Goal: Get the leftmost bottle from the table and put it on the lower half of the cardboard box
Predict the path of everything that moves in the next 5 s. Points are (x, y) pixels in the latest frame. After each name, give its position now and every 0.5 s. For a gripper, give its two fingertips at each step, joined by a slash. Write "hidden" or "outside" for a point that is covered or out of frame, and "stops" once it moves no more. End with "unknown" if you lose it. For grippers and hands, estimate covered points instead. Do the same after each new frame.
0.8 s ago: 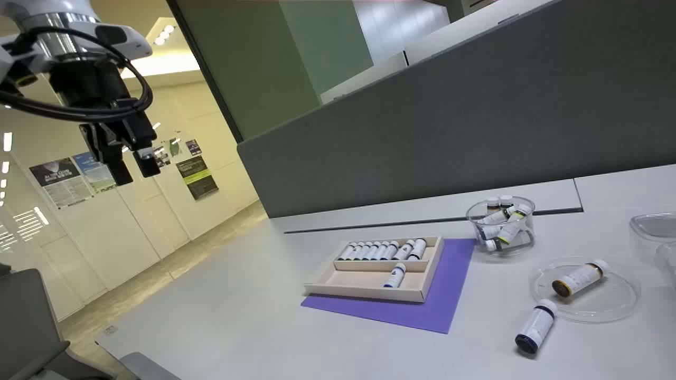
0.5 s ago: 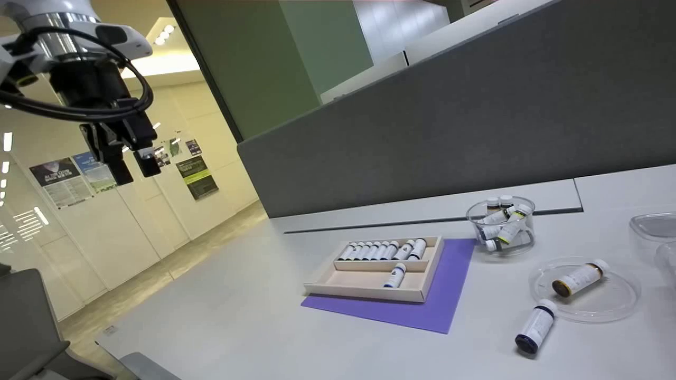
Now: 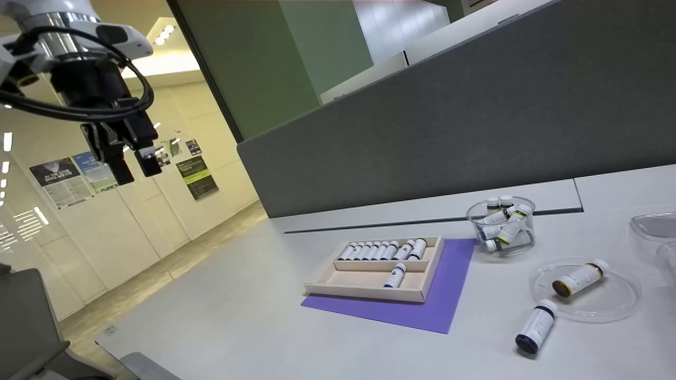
dark bottle with white label and cap: (536, 327) (536, 327) (536, 327) (536, 327) (536, 327) (536, 327) (536, 327) (536, 327) (533, 327) (495, 288) (427, 255)
gripper: (154, 173)/(128, 181) (271, 134)/(238, 149) (382, 130)/(336, 145) (380, 131)/(334, 145) (410, 168)/(364, 172) (493, 248)/(436, 242) (554, 300)/(486, 285) (572, 340)/(499, 316) (550, 347)/(514, 334) (511, 310)/(497, 306) (425, 254)/(416, 253)

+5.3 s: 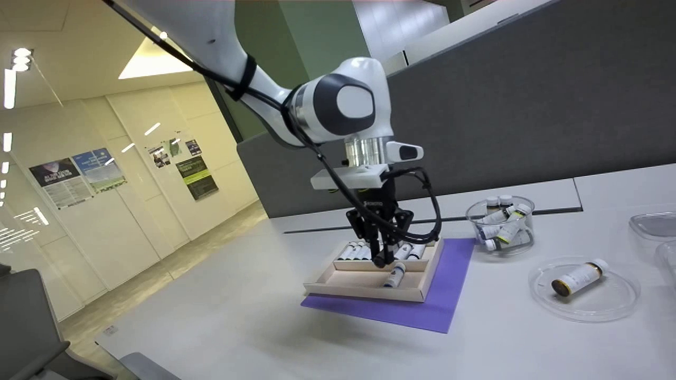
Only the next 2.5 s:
dark bottle with white label and cap: (386, 252) (374, 262) (362, 271) (367, 272) (371, 274) (374, 279)
gripper: (388, 262)/(380, 260) (362, 276)/(354, 275) (364, 281)/(356, 279) (371, 282)/(363, 280) (373, 280)/(366, 278) (385, 276)/(357, 269)

